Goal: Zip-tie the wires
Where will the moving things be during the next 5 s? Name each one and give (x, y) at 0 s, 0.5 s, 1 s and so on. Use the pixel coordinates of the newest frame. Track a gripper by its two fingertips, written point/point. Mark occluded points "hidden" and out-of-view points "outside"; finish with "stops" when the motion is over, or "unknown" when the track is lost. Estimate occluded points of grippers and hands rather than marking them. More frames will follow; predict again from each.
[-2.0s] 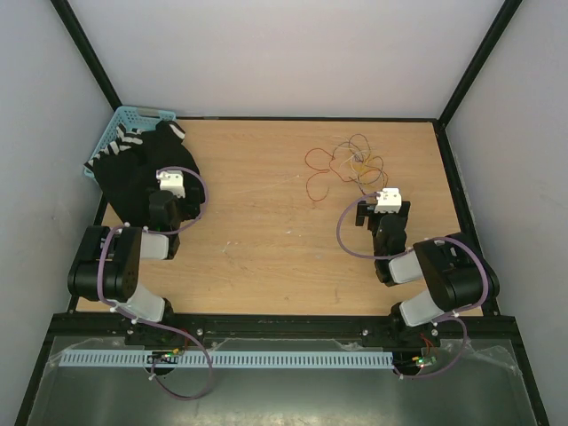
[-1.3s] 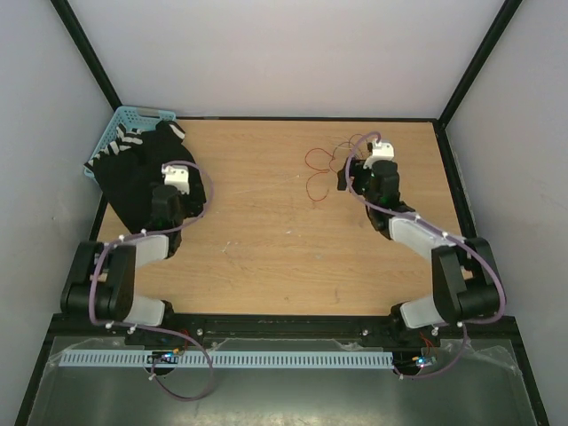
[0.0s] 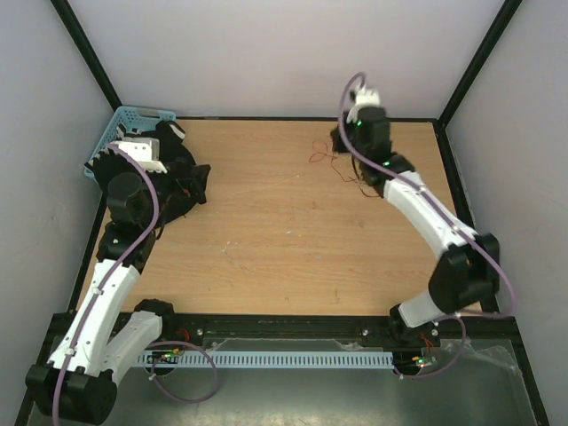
red wire: (342, 165) (348, 128) (371, 98) (369, 107) (386, 128) (399, 142) (400, 146) (383, 160) (330, 195) (296, 226) (306, 237)
dark purple wire: (359, 162) (361, 163) (363, 163) (362, 163) (362, 163) (361, 163) (361, 163) (358, 165) (348, 171) stops
robot's left gripper: (176, 164)/(207, 165) (221, 182)/(247, 188) (274, 196)/(296, 206) (329, 173)/(346, 190) (332, 182)/(349, 196) (328, 191)/(347, 197) (335, 203)/(349, 205) (331, 208)/(332, 208) (264, 183)/(264, 183) (214, 223)/(215, 223) (198, 245)/(199, 245)
robot's right gripper: (333, 133)/(333, 133) (362, 24)/(362, 24) (407, 2)/(407, 2) (418, 22)/(418, 22) (444, 41)/(444, 41) (452, 55)/(452, 55) (463, 60)/(463, 60) (459, 65)/(459, 65) (407, 128)/(407, 128) (411, 176)/(411, 176) (455, 209)/(455, 209)

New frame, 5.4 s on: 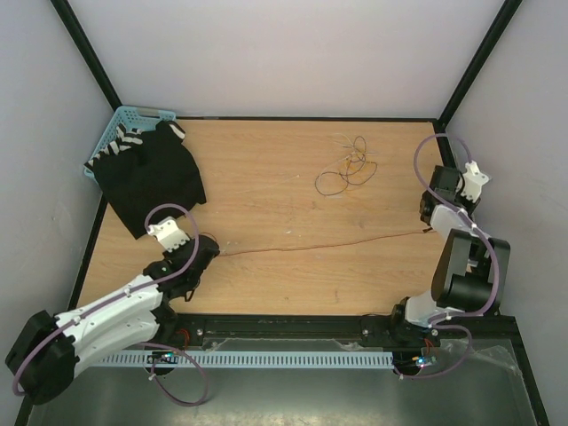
red wire: (315, 245) (303, 248) (292, 251) (282, 254) stops
yellow wire: (357, 166) (357, 166) (357, 166) (357, 166) (358, 165) (359, 164) (383, 95) (365, 59) (381, 61) (388, 68) (381, 79)
dark purple wire: (347, 171) (347, 171) (347, 171) (347, 171) (347, 171) (347, 171) (343, 179) (341, 185) stops
white wire: (347, 159) (347, 159) (347, 159) (347, 159) (347, 159) (347, 159) (346, 170) (346, 176) stops
robot's left gripper: (195, 250)/(196, 250) (200, 253)/(202, 251) (189, 250)/(213, 236) (182, 222)/(212, 211) (189, 223)/(221, 216) (199, 207)/(230, 203) (250, 155)/(278, 169) (293, 150)/(315, 166) (292, 168)/(310, 184) (293, 173)/(309, 196) (299, 158)/(318, 179)
robot's right gripper: (469, 222)/(469, 222) (450, 225)/(453, 226) (431, 196)/(449, 205) (383, 190)/(398, 200) (371, 190)/(384, 202) (380, 170)/(380, 170) (399, 58)/(399, 58) (417, 5)/(417, 5) (424, 18)/(424, 18) (416, 35)/(416, 35) (413, 46)/(413, 46)

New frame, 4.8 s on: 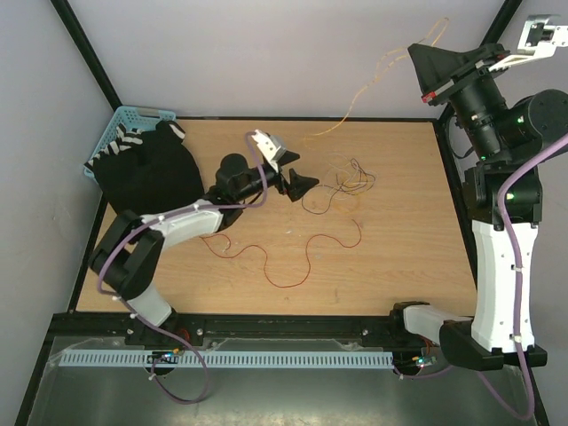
yellow wire: (382, 75) (380, 86) (376, 98) (376, 95) (376, 87) (373, 89) (371, 94) (369, 100) (369, 101) (366, 112) (333, 159)
robot's left gripper: (299, 155)/(317, 178) (303, 159)/(322, 180) (321, 173)/(329, 198) (320, 177)/(328, 202) (313, 163)/(323, 187) (311, 166)/(323, 190) (317, 178)/(326, 202) (309, 172)/(319, 194) (302, 162)/(313, 185) (324, 190)/(326, 202) (299, 203)/(299, 203)
robot's right gripper: (416, 44)/(416, 44) (410, 48)/(410, 48) (406, 54)/(406, 54) (407, 53)/(407, 53) (404, 55)/(404, 55) (403, 56)/(403, 56) (401, 58)/(401, 58) (404, 58)/(404, 58) (405, 58)/(405, 58) (401, 62)/(401, 62) (401, 75)/(401, 75)

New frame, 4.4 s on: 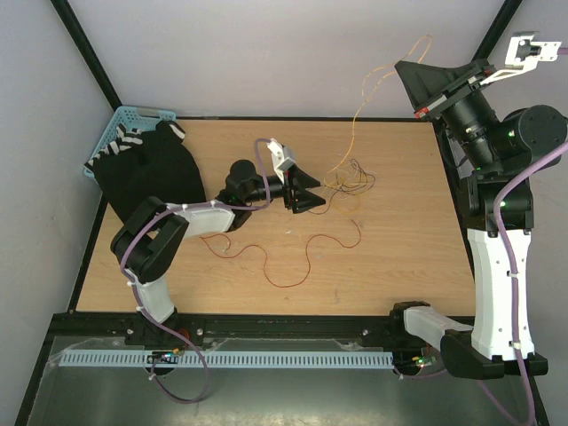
yellow wire: (371, 105) (339, 152) (306, 199) (292, 234) (286, 241) (281, 246) (272, 251) (266, 255) stops
dark purple wire: (341, 185) (341, 185) (341, 185) (341, 185) (341, 185) (341, 185) (341, 185) (341, 185) (341, 185) (343, 161) (354, 116)
white wire: (346, 176) (346, 176) (346, 176) (346, 176) (346, 176) (346, 176) (346, 176) (346, 176) (346, 176) (347, 169) (345, 161)
robot's left gripper: (320, 184)/(325, 200) (312, 204)/(312, 205) (242, 196)/(242, 196) (211, 233)/(212, 233) (206, 238)/(207, 238) (207, 243)/(208, 243) (203, 244)/(214, 243) (185, 226)/(216, 224) (188, 215)/(219, 214) (191, 196)/(221, 198) (207, 139)/(236, 146)
robot's right gripper: (402, 61)/(402, 61) (401, 68)/(401, 68) (382, 159)/(382, 159) (374, 224)/(374, 224) (367, 235)/(367, 235) (361, 236)/(362, 236) (356, 227)/(368, 230) (348, 196)/(365, 201) (327, 199)/(342, 203) (328, 180)/(328, 180) (375, 50)/(375, 50)

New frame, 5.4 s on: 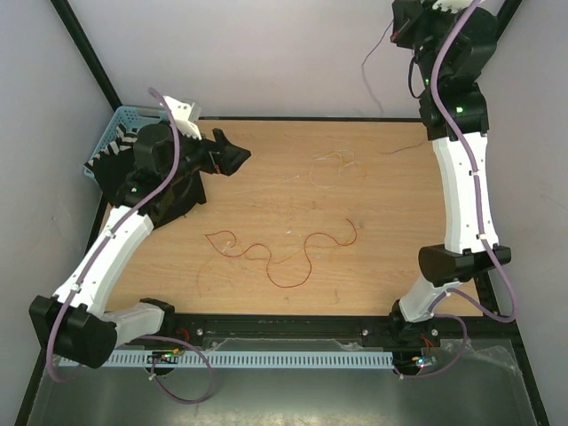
dark purple wire: (392, 78) (377, 96) (394, 116) (393, 118) (393, 124) (392, 124) (393, 125) (396, 129) (388, 122) (390, 122) (387, 128)
robot's left gripper: (224, 145)/(249, 152) (275, 144)/(297, 160) (318, 149)/(338, 164) (354, 169)/(369, 189) (347, 153)/(369, 175) (355, 155)/(376, 179) (358, 162)/(378, 186) (357, 165)/(377, 189) (355, 162)/(374, 185) (353, 154)/(370, 174) (347, 155)/(365, 179)
robot's right gripper: (400, 2)/(400, 2) (393, 32)/(393, 32) (410, 42)/(410, 42) (409, 47)/(409, 47) (409, 54)/(409, 54) (406, 56)/(406, 56) (406, 55)/(406, 55) (405, 57)/(405, 57) (405, 60)/(405, 60) stops

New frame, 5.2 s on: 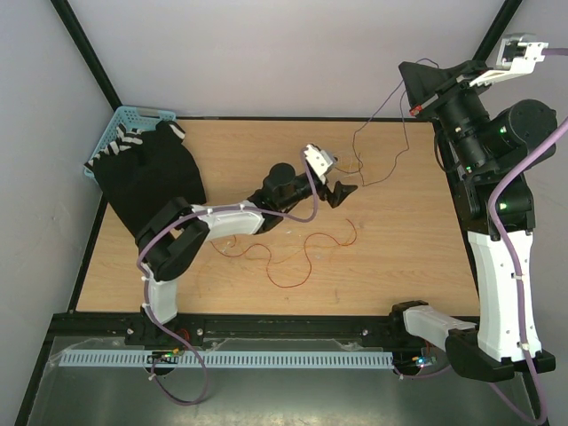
dark purple wire: (384, 131) (384, 135) (384, 137) (388, 142) (374, 165) (339, 199) (303, 233) (298, 238) stops
robot's left gripper: (337, 158)/(356, 184) (338, 155)/(350, 186) (356, 164)/(363, 193) (354, 182)/(354, 183) (330, 196)/(330, 197) (264, 229)/(264, 230) (223, 253)/(223, 253) (212, 255)/(213, 254) (203, 259)/(222, 254) (184, 239)/(213, 233) (187, 221)/(215, 220)
robot's right gripper: (405, 63)/(405, 63) (405, 64)/(405, 64) (402, 65)/(402, 65) (402, 72)/(402, 72) (432, 99)/(432, 99) (351, 197)/(351, 197) (319, 232)/(319, 232) (309, 243)/(314, 242) (303, 219)/(324, 214) (329, 174)/(351, 176) (334, 171)/(351, 176)

